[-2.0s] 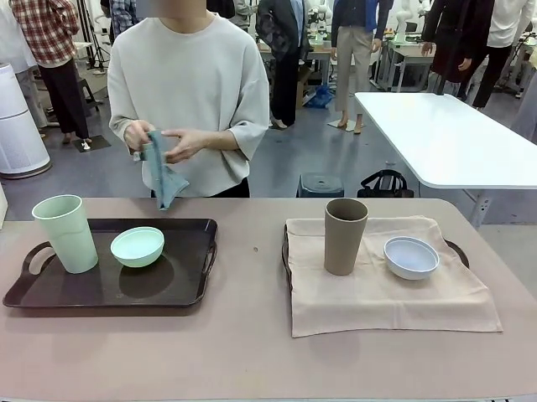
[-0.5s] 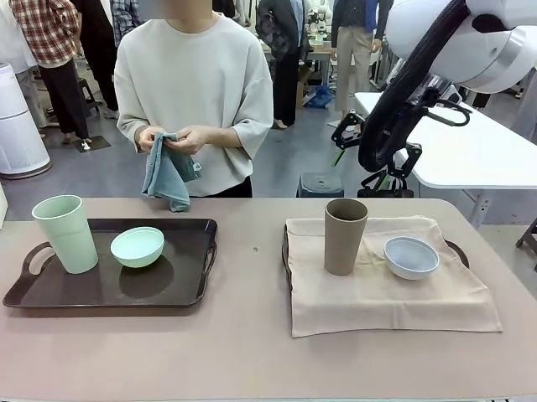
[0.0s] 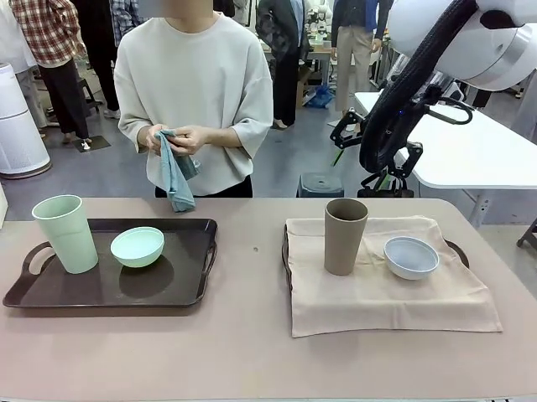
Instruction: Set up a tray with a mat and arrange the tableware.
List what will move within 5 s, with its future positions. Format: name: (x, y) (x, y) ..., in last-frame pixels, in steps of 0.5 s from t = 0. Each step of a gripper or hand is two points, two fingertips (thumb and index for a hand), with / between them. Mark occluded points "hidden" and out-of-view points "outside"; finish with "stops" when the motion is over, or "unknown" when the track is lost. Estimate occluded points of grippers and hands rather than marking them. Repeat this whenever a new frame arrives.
teal cloth mat: (175, 171) (177, 172) (167, 168) (162, 159) (158, 153) (154, 148) (160, 150) (174, 157) (177, 156) (172, 149) (168, 144)
hand on the left: (165, 128)/(161, 139) (163, 130)/(158, 140) (135, 127)/(131, 134) (95, 120)/(91, 125) (104, 102)/(101, 108) (125, 82)/(123, 90) (140, 83)/(140, 91) (151, 98)/(153, 106) (152, 102)/(155, 110) (143, 99)/(147, 106) (141, 95)/(145, 102)
hand on the right: (172, 131)/(166, 138) (183, 134)/(176, 140) (197, 137)/(189, 143) (224, 141)/(226, 151) (210, 142)/(210, 151) (185, 141)/(181, 150) (175, 128)/(169, 136) (175, 107)/(169, 114) (177, 101)/(170, 108) stops
robot's right gripper: (374, 188)/(334, 166) (314, 196)/(272, 186) (250, 197)/(210, 200) (216, 209)/(176, 215) (216, 208)/(177, 215) (213, 222)/(174, 228) (196, 247)/(156, 254) (187, 252)/(147, 258) (175, 228)/(132, 234) (182, 225)/(142, 227) (180, 225)/(140, 227)

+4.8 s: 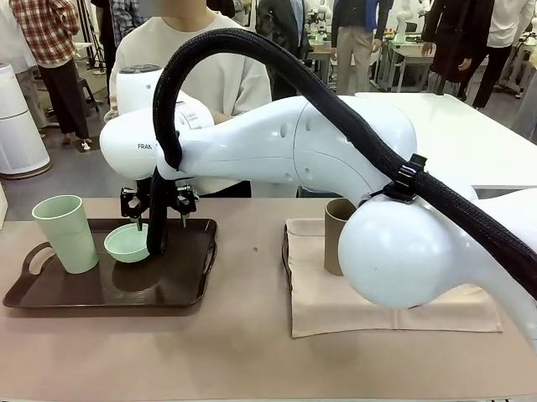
teal cloth mat: (169, 146) (167, 142) (165, 139) (164, 137) (165, 137) (165, 139) (165, 142) (165, 144) (165, 147) (161, 149) (157, 152)
hand on the left: (138, 96)/(143, 103) (144, 93)/(148, 101) (149, 89)/(153, 98) (150, 86)/(155, 94) (153, 90)/(157, 97) (156, 96)/(159, 102) (157, 99)/(161, 106) (158, 104)/(161, 110) (156, 107)/(159, 114) (127, 107)/(126, 115) (100, 107)/(95, 116)
hand on the right: (179, 105)/(171, 111) (175, 100)/(168, 107) (170, 95)/(166, 104) (165, 92)/(169, 104) (169, 95)/(170, 106) (172, 100)/(170, 109) (173, 104)/(169, 113) (172, 108)/(168, 116) (174, 112)/(170, 121) (187, 118)/(183, 127) (203, 125)/(198, 132)
robot's left gripper: outside outside outside/(7, 193) (12, 236)/(30, 210) (15, 241)/(34, 215) (30, 246)/(48, 221) (42, 250)/(59, 224) (56, 260)/(74, 234) (65, 266)/(84, 239) (70, 268)/(90, 241) (88, 260)/(97, 249)
robot's right gripper: (181, 226)/(142, 228) (181, 229)/(141, 231) (178, 235)/(139, 236) (175, 240)/(137, 241) (176, 240)/(137, 240) (177, 240)/(139, 240) (179, 239)/(141, 239) (176, 242)/(138, 242) (175, 246)/(136, 246) (172, 248)/(134, 248) (160, 249)/(142, 249)

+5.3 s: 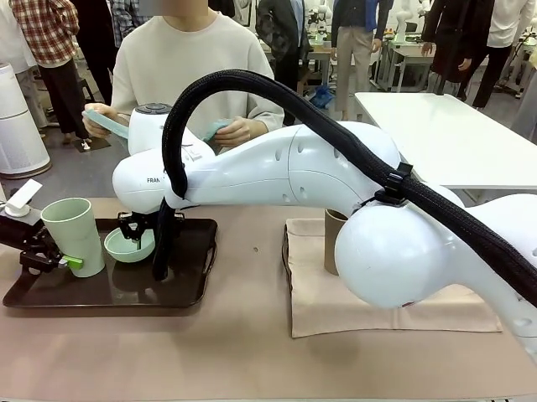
light green cup: (74, 237) (71, 235) (67, 233) (54, 212) (38, 187) (29, 176) stops
light green bowl: (131, 243) (128, 244) (138, 237) (161, 226) (167, 209) (155, 193) (154, 190) stops
teal cloth mat: (156, 153) (159, 152) (159, 134) (154, 116) (155, 121) (148, 115) (135, 136) (121, 198) (106, 241) (105, 273) (105, 279)
hand on the left: (89, 106)/(83, 114) (77, 94)/(71, 102) (62, 57)/(81, 75) (57, 36)/(69, 43) (57, 42)/(70, 50) (49, 35)/(62, 43) (39, 72)/(45, 81) (27, 176)/(25, 186) (3, 223)/(2, 234) outside (60, 222)/(53, 231)
hand on the right: (218, 129)/(214, 137) (225, 120)/(222, 126) (229, 78)/(224, 84) (235, 58)/(227, 70) (238, 66)/(232, 77) (230, 61)/(223, 73) (216, 89)/(211, 101) (212, 171)/(209, 186) (201, 241)/(198, 258) (201, 263)/(198, 279) (212, 219)/(210, 232)
robot's left gripper: (89, 261)/(97, 249) (91, 255)/(94, 251) (77, 260)/(92, 238) (65, 241)/(81, 218) (51, 224)/(72, 198) (37, 210)/(58, 182) (41, 214)/(63, 186) stops
robot's right gripper: (156, 249)/(145, 249) (154, 245)/(151, 245) (164, 238)/(162, 238) (190, 228)/(188, 228) (206, 218)/(203, 218) (189, 199)/(187, 198) stops

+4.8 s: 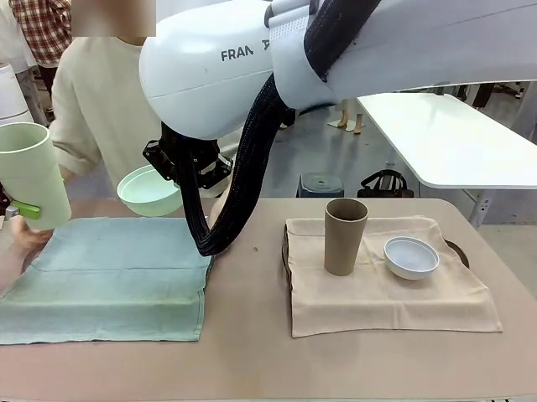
light green cup: (29, 175) (29, 175) (29, 175) (29, 175) (42, 188) (69, 196) (73, 201) (78, 207) (85, 221) (88, 224) (92, 230)
light green bowl: (152, 190) (152, 190) (152, 190) (152, 190) (160, 189) (167, 227) (160, 232) (153, 237) (153, 239) (156, 248) (154, 248)
hand on the left: (49, 234)/(39, 244) (78, 203)/(75, 212) (112, 185)/(102, 193) (149, 183)/(145, 198) (143, 198)/(140, 209) (143, 204)/(139, 215) (154, 204)/(151, 215) (166, 204)/(163, 215) (171, 203)/(168, 215) stops
hand on the right: (210, 229)/(209, 246) (216, 205)/(212, 212) (246, 191)/(244, 204) (263, 199)/(267, 212) (255, 201)/(258, 214) (256, 202)/(259, 214) (264, 202)/(267, 214) (271, 202)/(274, 214) stops
robot's left gripper: (41, 214)/(63, 187) (41, 214)/(63, 187) (41, 214)/(63, 187) (41, 214)/(63, 187) (57, 224)/(77, 198) (86, 227)/(98, 204) (88, 227)/(99, 204) (92, 234)/(103, 212) (98, 249)/(109, 228) (100, 251)/(111, 230) (97, 254)/(111, 229)
robot's right gripper: (188, 199)/(186, 198) (188, 199)/(186, 198) (188, 199)/(185, 198) (188, 199)/(185, 198) (190, 199)/(188, 199) (191, 236)/(189, 235) (187, 234)/(185, 233) (179, 245)/(177, 244) (177, 246)/(175, 246) (179, 255)/(177, 254) (180, 255)/(174, 254)

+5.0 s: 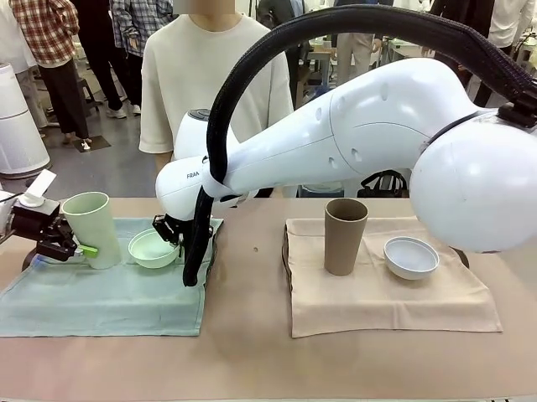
robot's left gripper: (97, 254)/(111, 229) (97, 254)/(111, 229) (91, 257)/(105, 233) (61, 247)/(77, 223) (28, 219)/(31, 189) (37, 222)/(36, 192) (96, 186)/(80, 174) (96, 188)/(81, 175) (96, 188)/(81, 175) (95, 193)/(76, 181) (103, 223)/(68, 211)
robot's right gripper: (180, 255)/(174, 254) (187, 256)/(167, 251) (196, 247)/(160, 240) (213, 238)/(171, 232) (246, 232)/(201, 224) (275, 231)/(226, 222) (304, 218)/(250, 214) (302, 219)/(247, 215) (303, 218)/(248, 214) (310, 212)/(255, 208) (390, 222)/(331, 217)

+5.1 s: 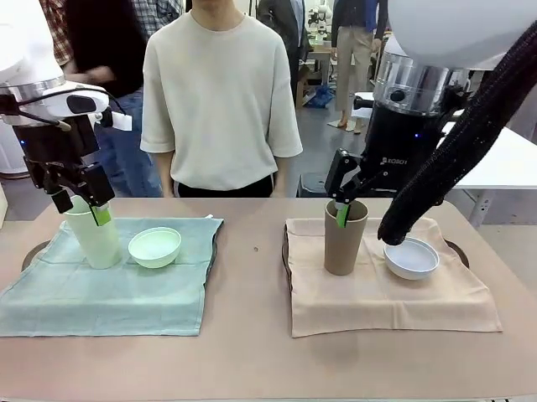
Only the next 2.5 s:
robot's left gripper: (103, 223)/(69, 212) (101, 219)/(67, 212) (61, 179)/(41, 198) outside outside outside
robot's right gripper: (400, 228)/(340, 223) (406, 221)/(351, 210) (512, 195)/(483, 148) outside outside outside

